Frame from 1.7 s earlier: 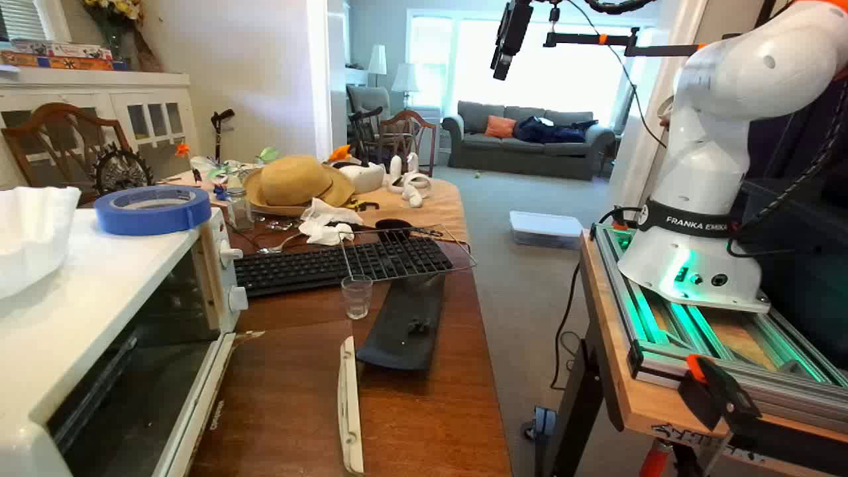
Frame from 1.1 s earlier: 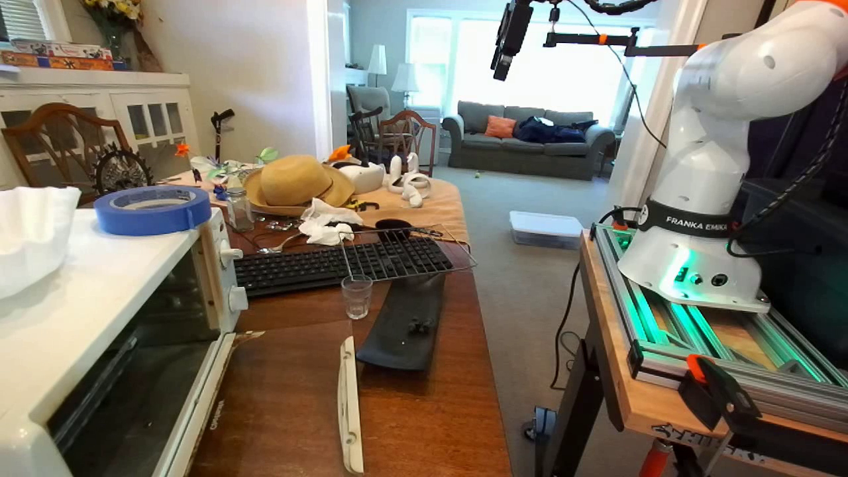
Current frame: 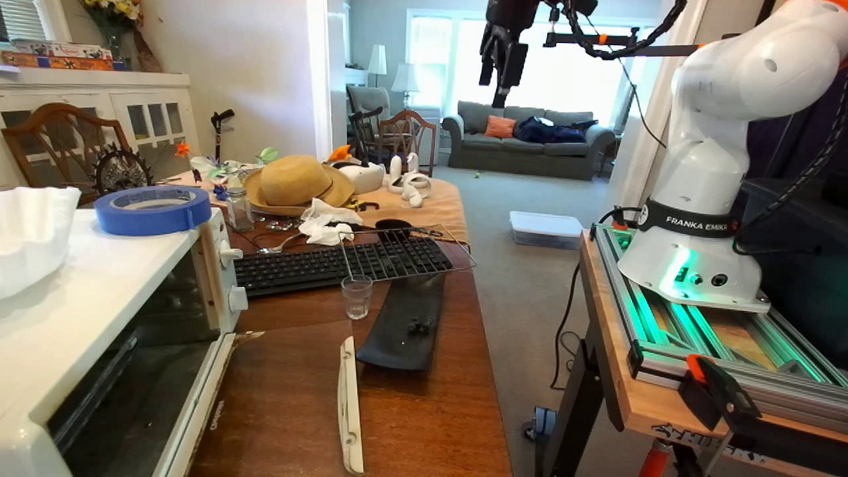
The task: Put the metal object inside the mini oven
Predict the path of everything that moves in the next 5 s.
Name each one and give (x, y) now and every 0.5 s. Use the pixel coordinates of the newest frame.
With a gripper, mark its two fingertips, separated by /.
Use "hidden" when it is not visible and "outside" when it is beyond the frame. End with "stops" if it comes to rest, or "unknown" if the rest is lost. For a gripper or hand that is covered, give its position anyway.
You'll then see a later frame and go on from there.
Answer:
gripper: (482, 86)/(495, 107) (457, 134)/(478, 156) (454, 139)/(476, 161) (454, 187)/(473, 206) (443, 242)/(461, 262) (425, 256)/(444, 276) (419, 267)/(439, 288) (422, 267)/(441, 289) (432, 266)/(452, 290) (420, 262)/(443, 286) (414, 271)/(437, 295)

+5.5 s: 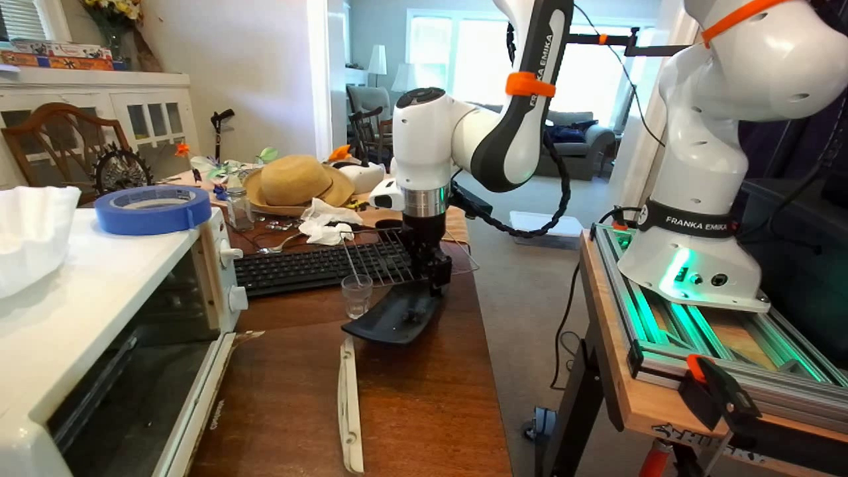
small clear glass: (356, 297) (356, 297) (356, 297) (356, 297) (366, 313) (369, 323) stops
long black tray: (400, 310) (402, 313) (410, 316) (413, 314) (415, 314) (416, 315) (415, 317) (415, 316) (419, 314) (427, 315) (436, 315)
gripper: (417, 274)/(434, 294) (415, 272)/(431, 293) (408, 272)/(425, 295) (410, 280)/(418, 290) (414, 285)/(415, 287) (431, 274)/(432, 275) (440, 247)/(441, 248) (438, 251)/(439, 253) (424, 274)/(425, 276) (410, 273)/(420, 287) (405, 267)/(427, 298)

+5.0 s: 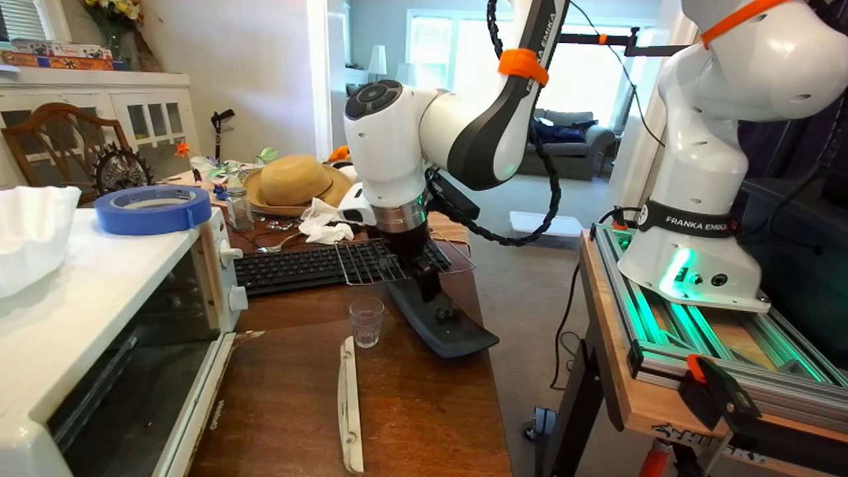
gripper: (405, 267)/(427, 298) (412, 268)/(428, 304) (415, 261)/(420, 295) (423, 253)/(414, 278) (425, 245)/(411, 267) (426, 243)/(397, 255) (427, 256)/(387, 258) (434, 260)/(395, 263) (435, 258)/(396, 263) (435, 263)/(393, 265) (434, 270)/(392, 272)

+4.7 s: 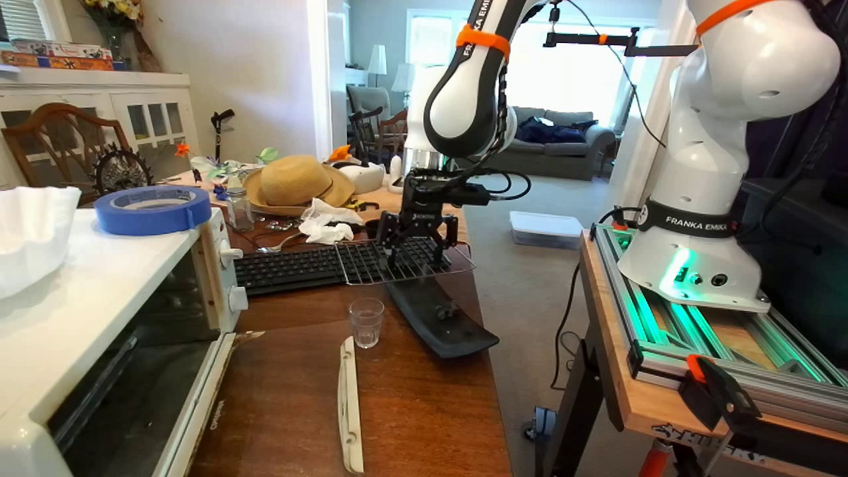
gripper: (434, 266)/(393, 268) (433, 272)/(392, 274) (433, 274)/(392, 277) (428, 271)/(387, 274) (424, 268)/(383, 270) (419, 275)/(378, 275) (418, 280)/(375, 278) (423, 278)/(380, 274) (430, 277)/(388, 273) (438, 278)/(396, 276) (436, 279)/(398, 280)

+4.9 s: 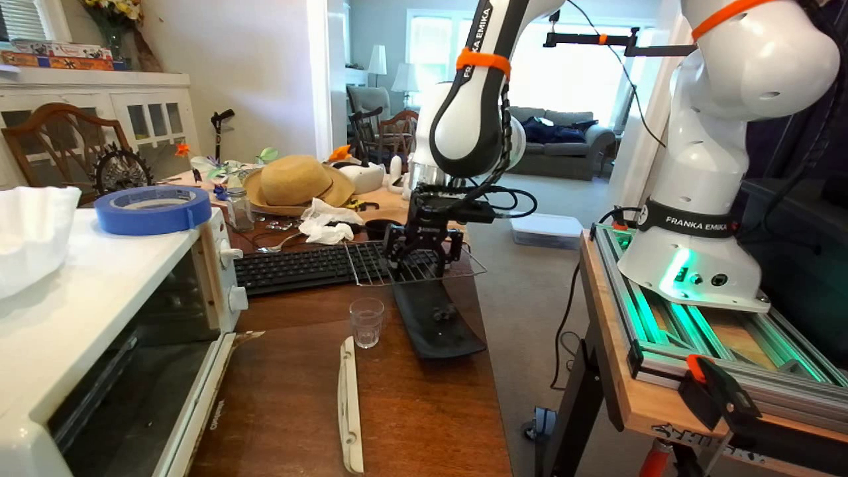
metal wire rack: (412, 262) (412, 261) (415, 257) (417, 253) (401, 241) (384, 229) (359, 224) (339, 249) (333, 265) stops
gripper: (436, 279)/(398, 280) (431, 280)/(401, 280) (431, 280)/(401, 280) (439, 267)/(411, 270) (434, 245)/(408, 249) (417, 229)/(390, 233) (405, 221)/(379, 224) (398, 238)/(372, 243) (402, 263)/(380, 274) stops

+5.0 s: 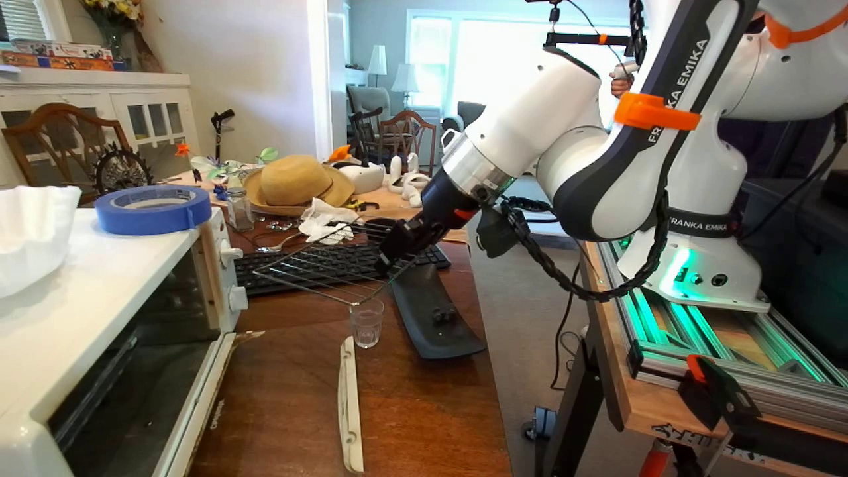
metal wire rack: (333, 265) (322, 301) (306, 331) (281, 353) (261, 374) (253, 386) (261, 381) (278, 371) (276, 370) (268, 371) (268, 380)
gripper: (403, 263)/(381, 274) (404, 286)/(383, 302) (387, 331)/(368, 358) (365, 345)/(350, 381) (352, 358)/(343, 400) (342, 373)/(335, 418) (347, 363)/(341, 404) (366, 348)/(363, 383) (361, 347)/(361, 380) (351, 341)/(350, 372) (351, 359)/(353, 393)

